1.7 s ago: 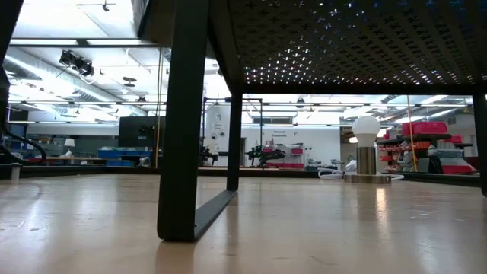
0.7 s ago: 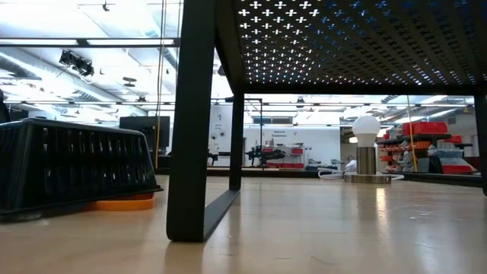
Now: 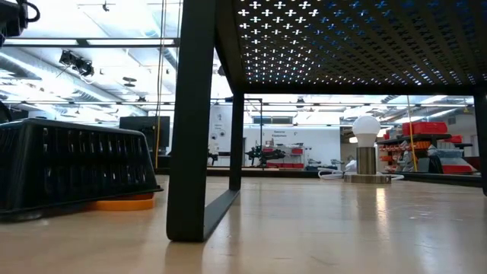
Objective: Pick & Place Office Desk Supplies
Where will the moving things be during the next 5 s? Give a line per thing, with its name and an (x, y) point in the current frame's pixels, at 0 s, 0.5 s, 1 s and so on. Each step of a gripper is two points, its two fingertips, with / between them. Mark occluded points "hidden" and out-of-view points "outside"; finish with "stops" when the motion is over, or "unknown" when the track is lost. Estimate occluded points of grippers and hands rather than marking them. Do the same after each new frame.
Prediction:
black plastic basket: (72, 167) (72, 167) (72, 167) (72, 167) (70, 168) (60, 169) (50, 170) (43, 171) (55, 170) (76, 164) (81, 170)
orange rubber band: (116, 201) (116, 201) (116, 201) (116, 201) (116, 201) (111, 202) (106, 202) (104, 202) (111, 201) (118, 200) (115, 200)
black robot gripper: outside outside (111, 75)/(116, 67) (69, 64)/(102, 76) (26, 58)/(81, 88) (16, 83)/(53, 100) (7, 108)/(25, 113) (0, 124)/(2, 120) (11, 109)/(13, 106) (49, 97)/(60, 96) (32, 67)/(45, 66)

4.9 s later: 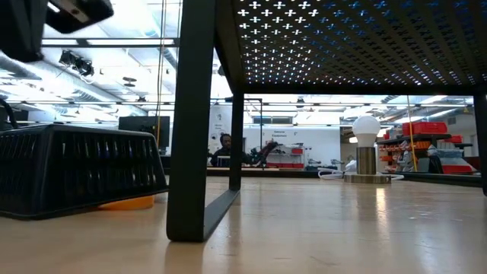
black plastic basket: (75, 170) (109, 167) (144, 164) (151, 163) (155, 164) (156, 166) (161, 167) (166, 167) stops
orange rubber band: hidden hidden (93, 181) (93, 180) (103, 182) (107, 174) (111, 175) (116, 174) (122, 175) stops
blue rubber band: hidden hidden (116, 183) (116, 183) (121, 180) (103, 177) (115, 175) (123, 175) (124, 179) stops
black robot gripper: (26, 61)/(40, 59) (56, 93)/(66, 91) (85, 125)/(92, 122) (100, 155)/(110, 150) (126, 167)/(134, 163) (124, 169)/(132, 166) (134, 171)/(143, 168) (148, 143)/(155, 141) (126, 78)/(133, 77) (50, 13)/(60, 13) (31, 0)/(43, 0)

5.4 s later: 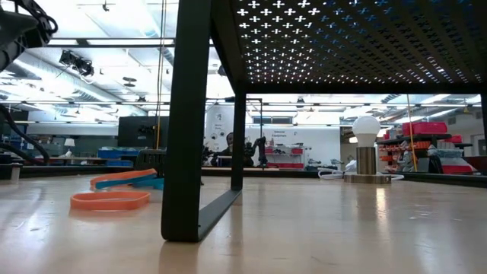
black plastic basket: (167, 167) (167, 167) (167, 167) (167, 167) (160, 167) (125, 166) (89, 165) (56, 164) (29, 163) (13, 163) (12, 163)
orange rubber band: (123, 178) (123, 178) (123, 178) (123, 178) (120, 178) (102, 178) (84, 178) (68, 178) (58, 180) (52, 181) (52, 181)
orange rubber band: hidden hidden hidden hidden hidden hidden hidden (39, 184) (53, 186) (61, 187) (61, 187)
blue rubber band: (126, 180) (126, 180) (126, 180) (126, 180) (122, 180) (106, 180) (90, 180) (76, 180) (69, 180) (65, 180) (65, 180)
blue rubber band: hidden hidden hidden hidden hidden hidden hidden (114, 182) (95, 185) (84, 186) (84, 186)
black robot gripper: (19, 0)/(30, 0) (82, 40)/(88, 36) (143, 42)/(147, 37) (170, 93)/(174, 88) (182, 123)/(187, 120) (154, 131)/(159, 128) (126, 139)/(132, 137) (101, 145)/(107, 143) (88, 145)/(93, 144) (63, 148)/(72, 147) (21, 155)/(39, 153)

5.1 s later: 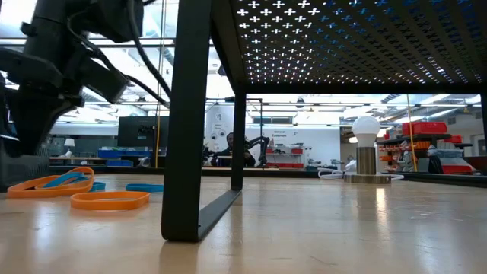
black plastic basket: (12, 163) (17, 150) (8, 137) hidden hidden hidden hidden hidden hidden hidden hidden
orange rubber band: (52, 181) (52, 181) (52, 181) (52, 181) (52, 181) (52, 181) (52, 181) (52, 181) (51, 183) (57, 182) (74, 165)
orange rubber band: (61, 187) (61, 187) (61, 187) (61, 187) (61, 187) (61, 187) (61, 187) (61, 187) (61, 188) (67, 187) (73, 186)
blue rubber band: (65, 180) (65, 180) (65, 180) (65, 180) (65, 180) (65, 180) (65, 180) (65, 180) (63, 182) (69, 180) (83, 160)
blue rubber band: (84, 186) (84, 186) (84, 186) (84, 186) (84, 186) (84, 186) (84, 186) (84, 186) (79, 186) (82, 186) (94, 187)
black robot gripper: (13, 157)/(32, 155) (0, 137)/(6, 134) (0, 107)/(0, 105) (0, 124)/(2, 121) (0, 141)/(3, 137) (29, 149)/(39, 149) (59, 157)/(75, 161) (83, 163)/(103, 171) (75, 173)/(96, 177) (70, 182)/(89, 179) (88, 157)/(95, 155)

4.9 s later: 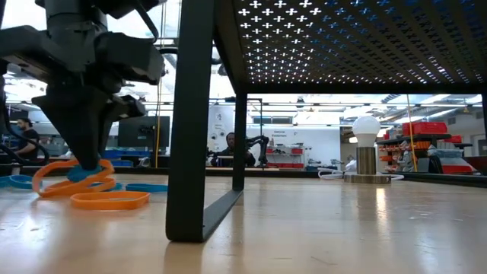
orange rubber band: (73, 177) (79, 113) (41, 107) (72, 97) (81, 122) (103, 155) (115, 171) (127, 186) (125, 186) (123, 186) (121, 186)
orange rubber band: (75, 186) (65, 186) stops
blue rubber band: (84, 173) (76, 111) (53, 100) (71, 104) (67, 145) (61, 180) stops
blue rubber band: (99, 186) (77, 187) stops
black robot gripper: (88, 170)/(95, 167) (85, 105)/(93, 104) (61, 97)/(68, 96) (82, 97)/(89, 95) (69, 95)/(89, 100) (74, 97)/(93, 100) (98, 134)/(114, 136) (122, 171)/(135, 171) (127, 172)/(139, 172) (131, 172)/(143, 172) (136, 173)/(146, 172)

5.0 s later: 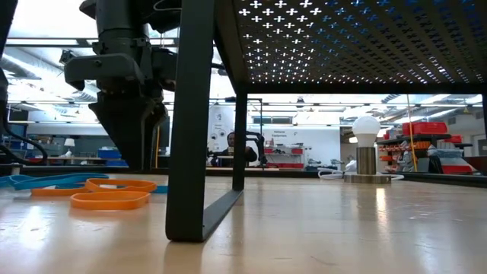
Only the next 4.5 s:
black robot gripper: (136, 173)/(146, 172) (141, 178)/(149, 176) (135, 184)/(146, 183) (134, 182)/(143, 181) outside outside (0, 95)/(0, 95) (0, 95)/(0, 95) (87, 104)/(94, 103) (98, 166)/(104, 165)

